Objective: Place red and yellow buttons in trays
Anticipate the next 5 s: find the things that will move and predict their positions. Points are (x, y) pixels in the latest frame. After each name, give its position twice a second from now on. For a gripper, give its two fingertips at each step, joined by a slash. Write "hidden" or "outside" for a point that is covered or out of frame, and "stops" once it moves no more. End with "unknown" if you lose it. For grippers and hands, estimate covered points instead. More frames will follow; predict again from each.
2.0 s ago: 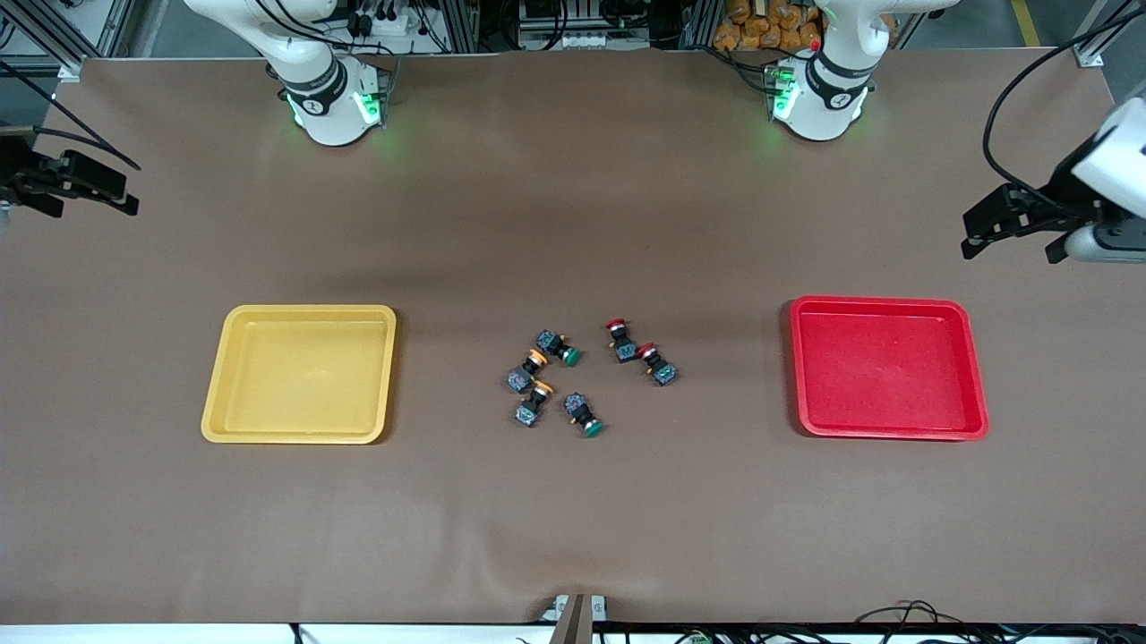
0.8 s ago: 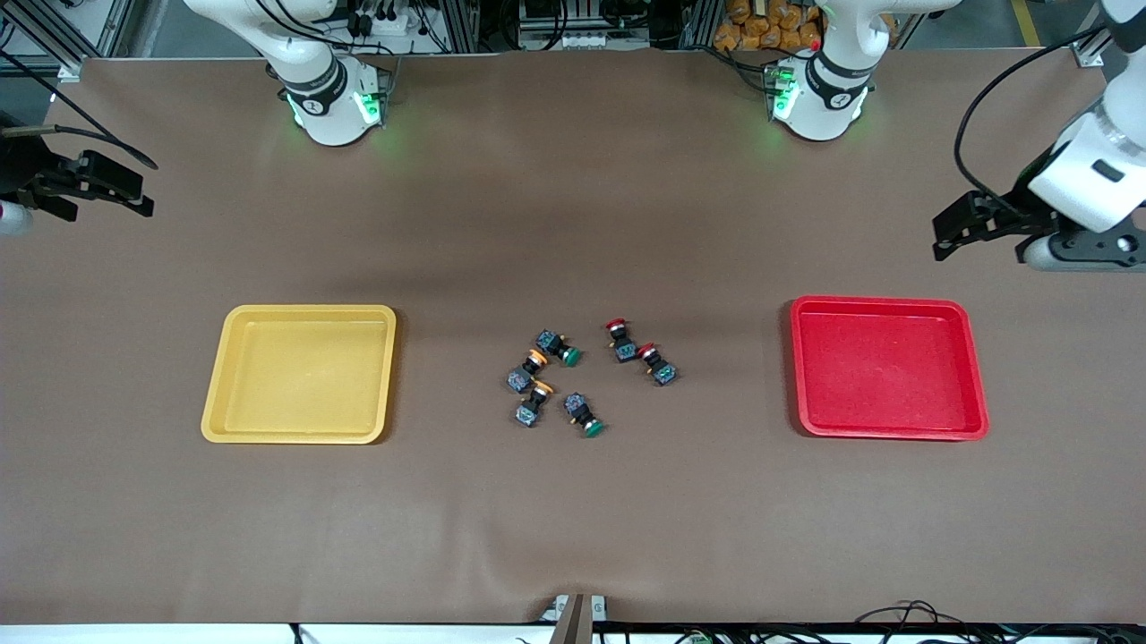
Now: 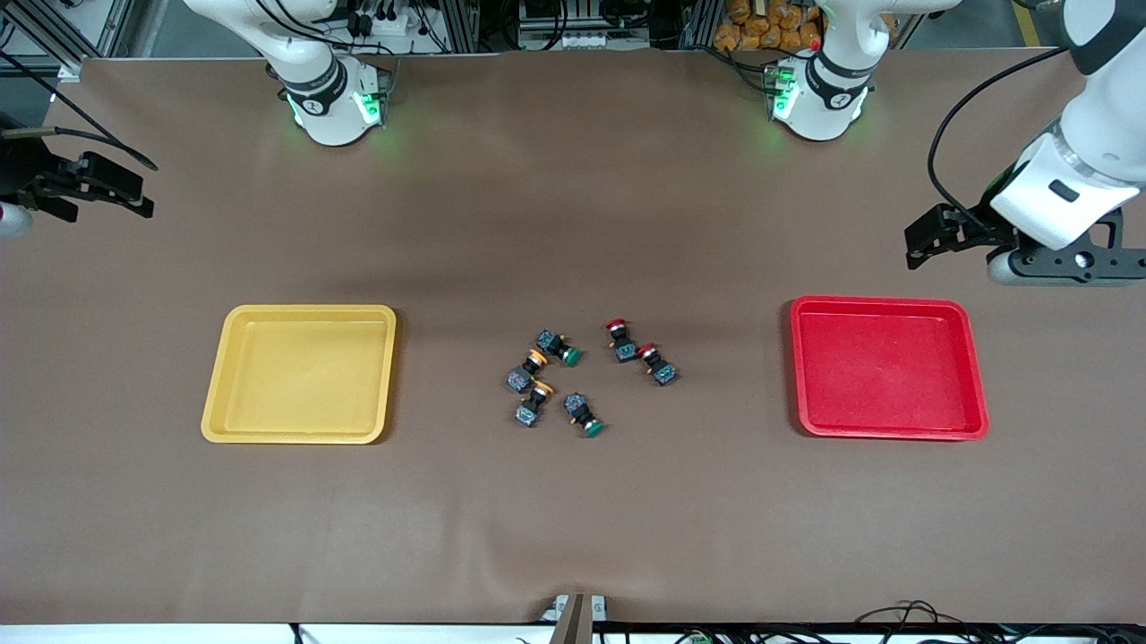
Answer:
robot's left gripper: (912, 265)/(986, 266) (836, 283)/(904, 281) (763, 333)/(819, 320) (693, 360)/(741, 340) (665, 377)/(709, 354) (645, 382)/(687, 360) (639, 383)/(680, 363) (645, 383)/(670, 371) (651, 389)/(670, 380) (707, 406)/(727, 399) (786, 421)/(808, 416)
robot's right gripper: (81, 216)/(151, 212) (79, 216)/(149, 212) (79, 215)/(149, 210) (74, 212)/(142, 210) (81, 218)/(149, 216) (82, 217)/(149, 215) (85, 211)/(152, 209) (86, 211)/(153, 208) (86, 210)/(153, 208) (108, 213)/(173, 211) (203, 256)/(262, 260)

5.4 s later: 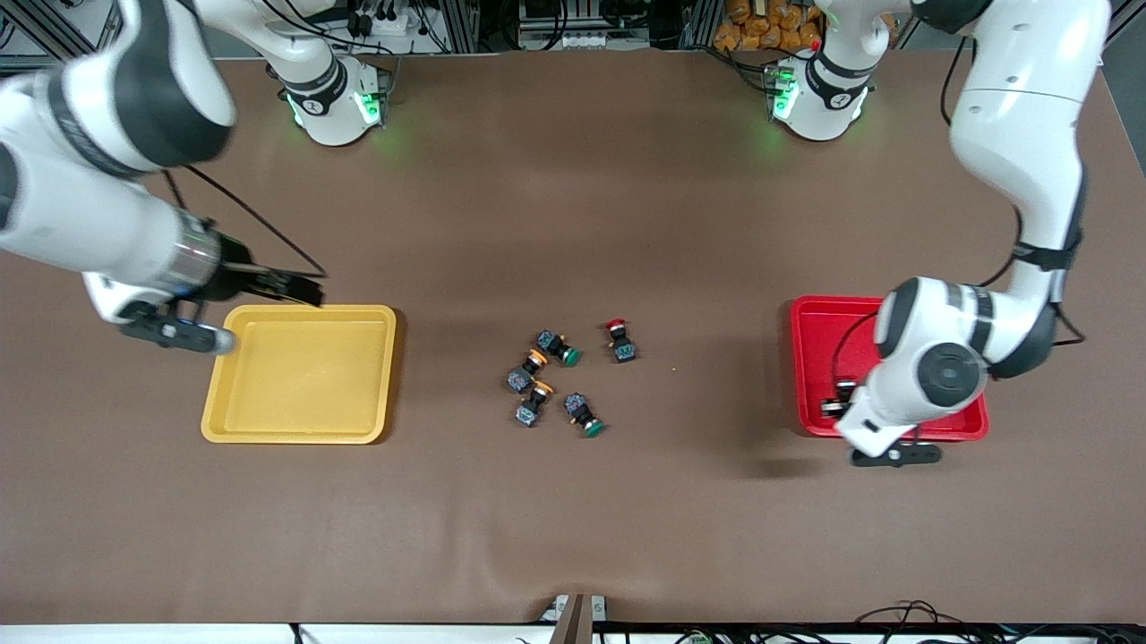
red push button: (838, 399) (892, 390) (921, 384) (928, 383) hidden hidden (931, 385) stops
yellow push button: (526, 370) (526, 370) (526, 370) (526, 370) (526, 370) (526, 370) (517, 369) (478, 379) (373, 377) (268, 375) (250, 370)
robot's left gripper: (840, 414)/(863, 412) (900, 405)/(922, 406) (912, 397)/(934, 399) (919, 392)/(950, 396) (904, 391)/(957, 400) (863, 377)/(918, 380) (769, 361)/(821, 353) (678, 342)/(726, 330) (624, 337)/(669, 324) (603, 349)/(645, 334) (608, 356)/(643, 344)
robot's right gripper: (270, 291)/(325, 302) (361, 323)/(412, 341) (430, 342)/(473, 366) (476, 352)/(512, 381) (487, 363)/(519, 394) (500, 361)/(527, 386) (501, 370)/(515, 384) (464, 379)/(478, 394) (381, 388)/(399, 398) (259, 383)/(280, 386) (237, 384)/(259, 384)

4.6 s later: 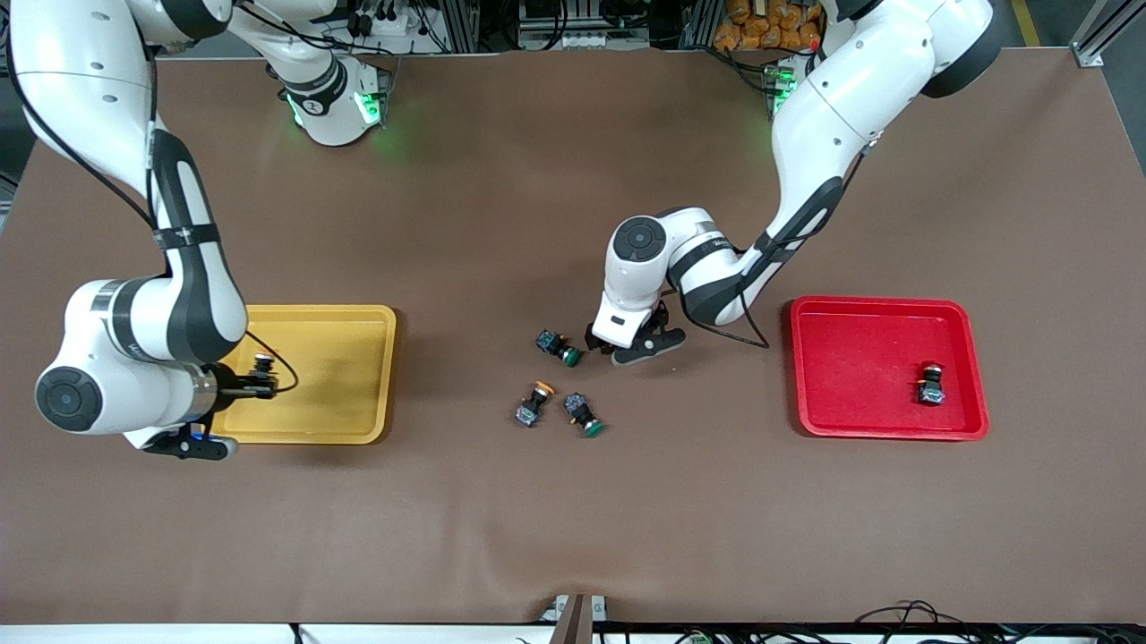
red push button: hidden hidden hidden hidden (822, 385) (857, 381) (876, 375) (873, 373) stops
robot's left gripper: (603, 349)/(645, 334) (610, 357)/(641, 346) (625, 364)/(644, 357) (692, 382)/(712, 376) (788, 399)/(810, 396) (855, 399)/(877, 398) (873, 390)/(894, 390) (862, 386)/(883, 387) (856, 386)/(891, 388) (869, 397)/(920, 399) (932, 396)/(995, 398)
robot's right gripper: (250, 382)/(272, 384) (236, 385)/(257, 385) (250, 383)/(270, 383) (240, 382)/(281, 380) (272, 385)/(319, 390) (339, 385)/(384, 402) (410, 382)/(453, 405) (462, 395)/(502, 420) (502, 399)/(539, 426) (514, 392)/(551, 416) (524, 403)/(540, 414)

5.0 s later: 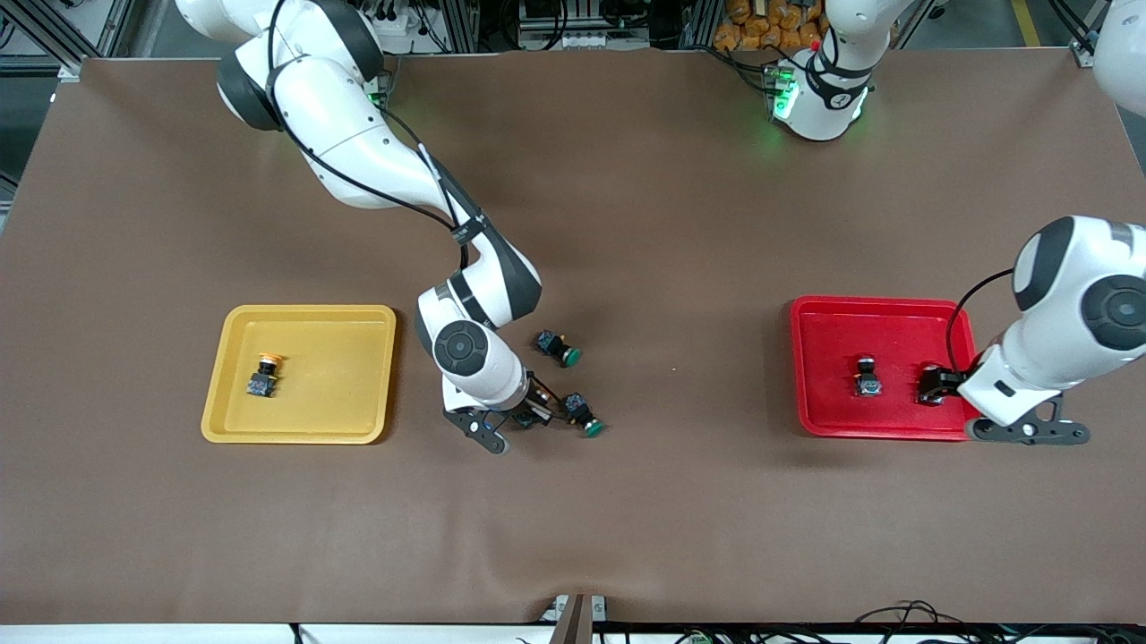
yellow push button: (534, 404) (508, 400) (448, 399) (384, 393) (333, 376) stops
robot's left gripper: (934, 396)/(997, 398) (942, 381)/(1009, 386) (952, 347)/(1024, 352) (980, 331)/(1053, 339) (1023, 274)/(1108, 282) (1043, 222)/(1126, 231) stops
robot's right gripper: (523, 403)/(540, 415) (503, 402)/(520, 415) (431, 399)/(450, 411) (378, 391)/(399, 398) (317, 372)/(337, 375) (321, 369)/(341, 371) (320, 369)/(346, 371) (305, 368)/(349, 371) (254, 380)/(303, 383) (194, 379)/(250, 382) (123, 331)/(188, 332)

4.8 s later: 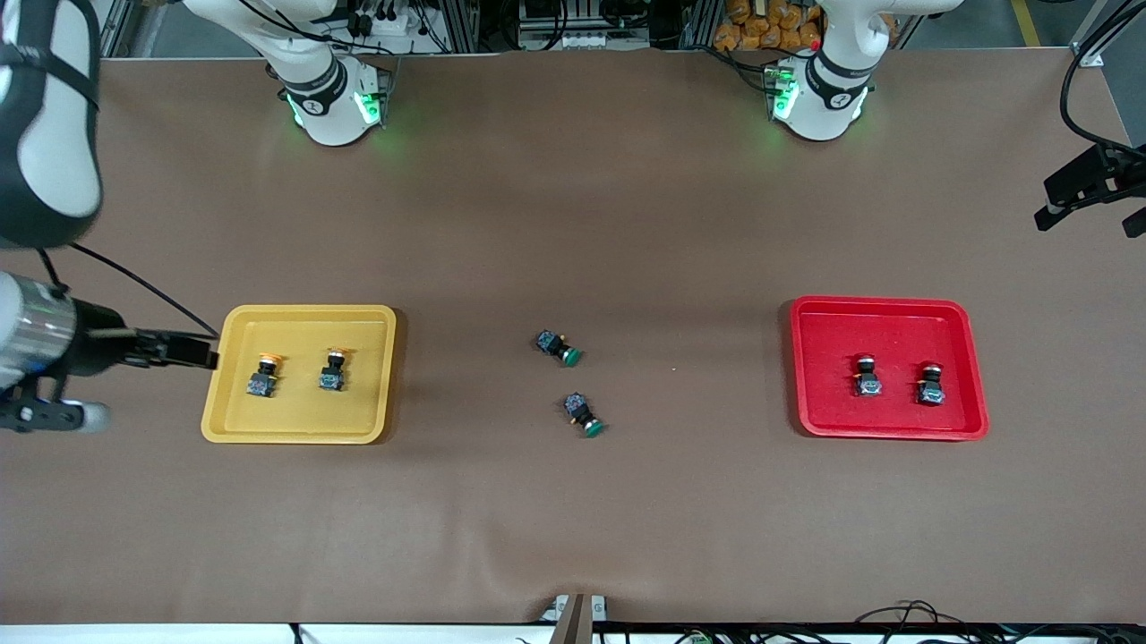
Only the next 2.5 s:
robot's right gripper: (154, 360)/(216, 362) (78, 267)/(149, 269) (16, 209)/(96, 206) stops

